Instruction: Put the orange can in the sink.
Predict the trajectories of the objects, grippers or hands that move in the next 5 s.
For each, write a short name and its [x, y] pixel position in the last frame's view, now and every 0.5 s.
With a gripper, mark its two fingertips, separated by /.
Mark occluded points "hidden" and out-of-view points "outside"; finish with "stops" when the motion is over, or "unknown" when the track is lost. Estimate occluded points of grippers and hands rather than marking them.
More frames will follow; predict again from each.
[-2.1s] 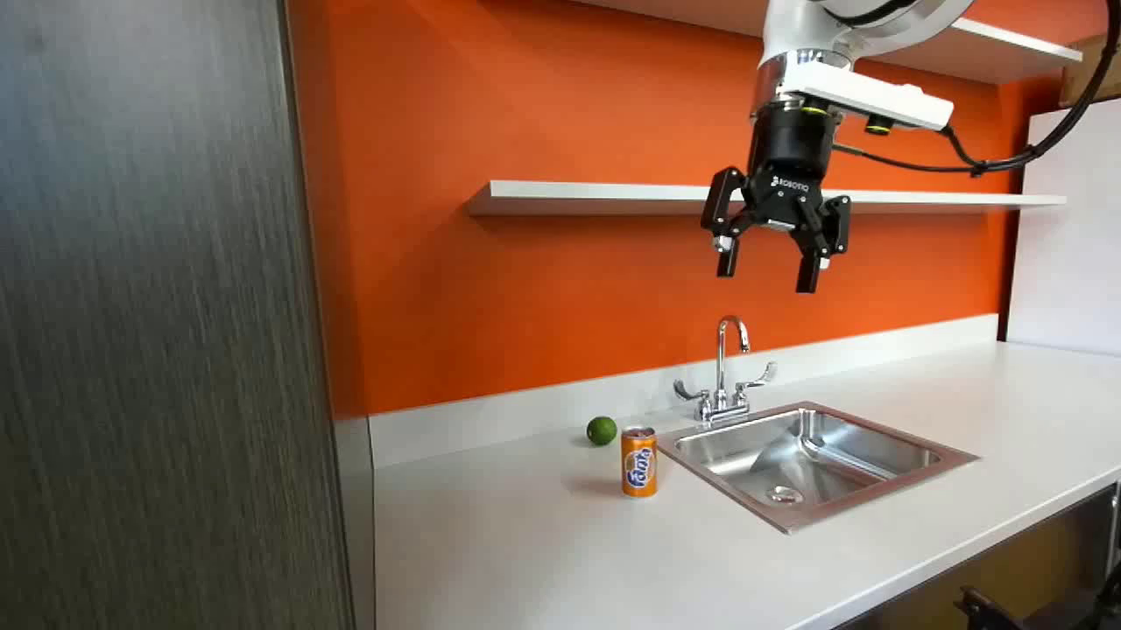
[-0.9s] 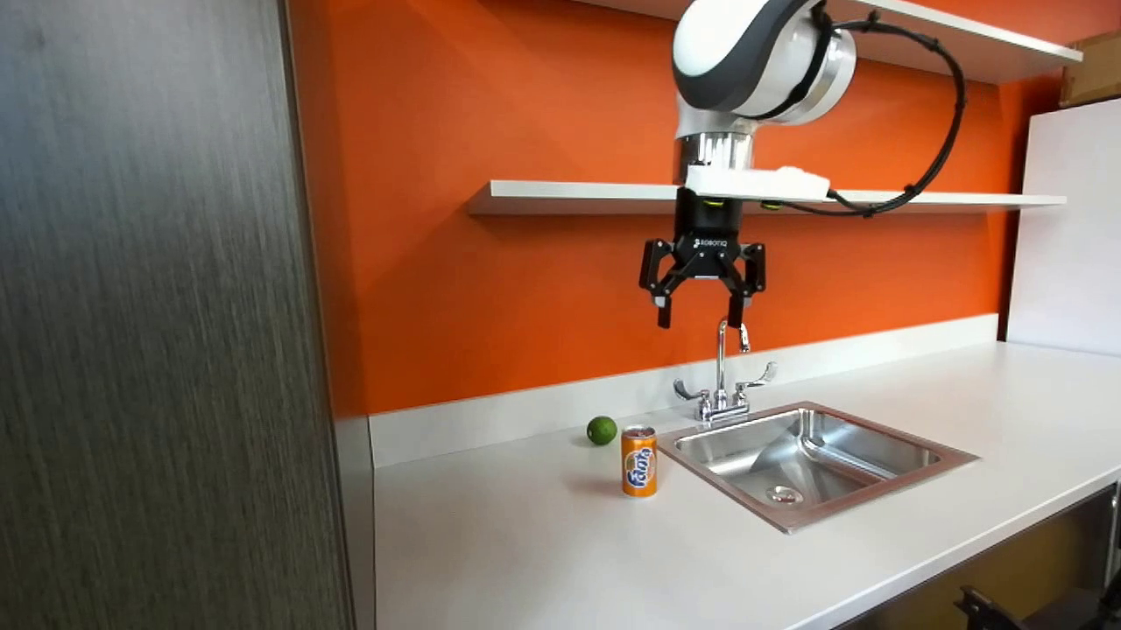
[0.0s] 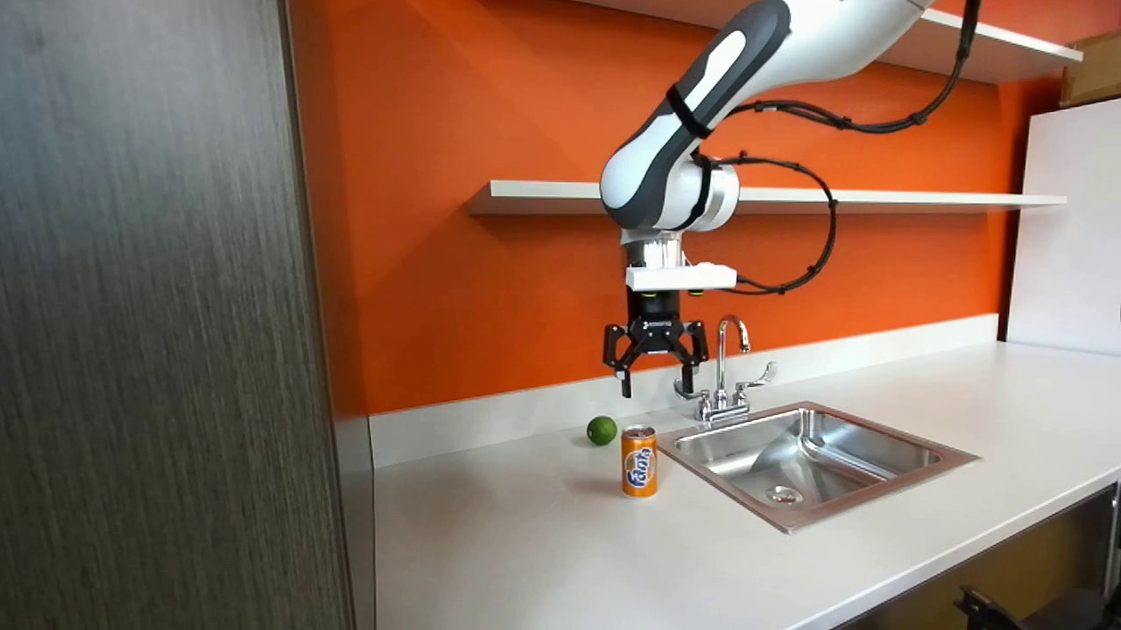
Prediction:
orange Fanta can: [639, 462] [639, 462] [639, 462] [639, 462] [639, 462] [639, 462] [639, 462] [638, 462] [638, 455] [642, 433] [666, 428]
gripper: [686, 392]/[631, 397] [670, 413]/[618, 418] [666, 429]/[615, 434] [659, 437]/[609, 441] [659, 440]/[609, 443] [660, 440]/[610, 444] [662, 445]/[612, 449] [654, 453]/[621, 456] [654, 448]/[621, 451] [656, 422]/[621, 423] [684, 421]/[648, 418]

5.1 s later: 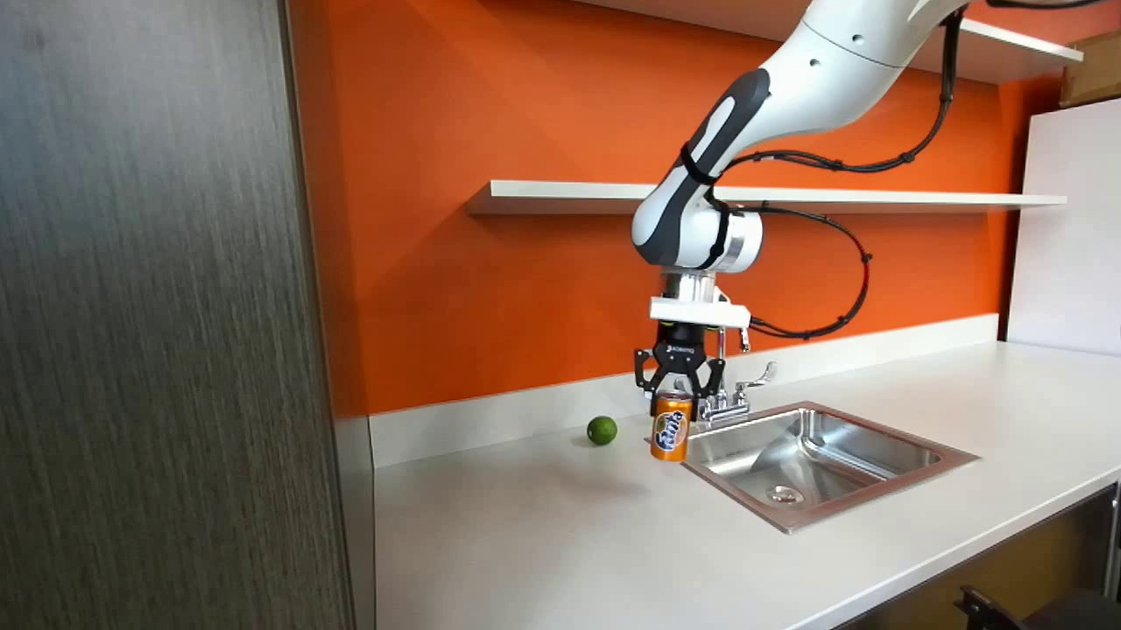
orange Fanta can: [669, 427] [723, 424] [744, 420] [758, 431] [765, 453] [763, 470] [761, 487] [759, 496] stops
gripper: [691, 421]/[655, 417] [745, 419]/[710, 411] [766, 419]/[731, 407] [779, 429]/[745, 416] [784, 454]/[750, 442] [787, 484]/[752, 472] [783, 500]/[748, 489] [779, 502]/[745, 491] [781, 501]/[742, 487] [783, 487]/[734, 470] [793, 471]/[741, 456]

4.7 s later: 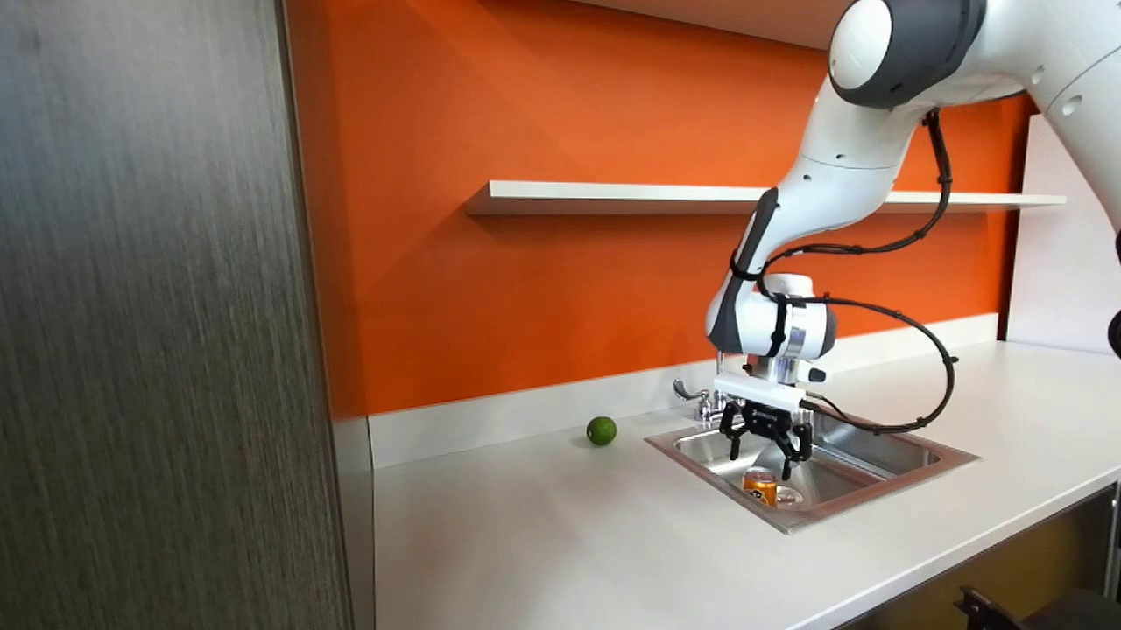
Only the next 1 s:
gripper: [785, 479]/[736, 462] [790, 460]/[735, 448] [806, 457]/[745, 454]

